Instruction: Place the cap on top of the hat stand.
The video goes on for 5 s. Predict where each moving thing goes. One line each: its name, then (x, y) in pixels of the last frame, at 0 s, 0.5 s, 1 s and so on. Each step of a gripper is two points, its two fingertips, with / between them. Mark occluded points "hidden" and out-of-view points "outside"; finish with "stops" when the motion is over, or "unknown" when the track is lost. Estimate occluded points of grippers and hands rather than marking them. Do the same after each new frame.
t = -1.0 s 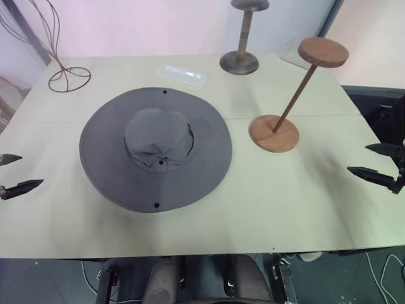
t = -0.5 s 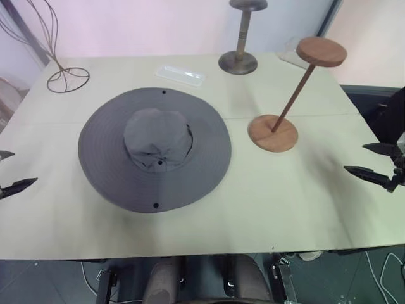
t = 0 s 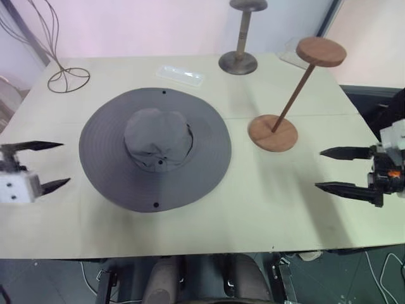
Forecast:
gray wide-brimmed hat: (156, 149) (159, 147) (164, 145) (171, 141) (179, 106) (214, 39) (297, 20) (340, 68) (330, 68) (326, 87) (310, 105)
left gripper: (65, 144)/(71, 179) (103, 154)/(102, 177) (125, 154)/(124, 165) (141, 157)/(140, 159) (152, 130)/(151, 132) (189, 51)/(191, 53) (280, 0)/(281, 2) (292, 78)/(291, 80) (289, 70)/(287, 72) (276, 62)/(274, 64) (257, 118)/(255, 120)
right gripper: (319, 153)/(315, 184) (308, 142)/(307, 179) (307, 133)/(306, 173) (306, 126)/(306, 168) (311, 125)/(308, 165) (321, 123)/(313, 165) outside outside outside outside outside

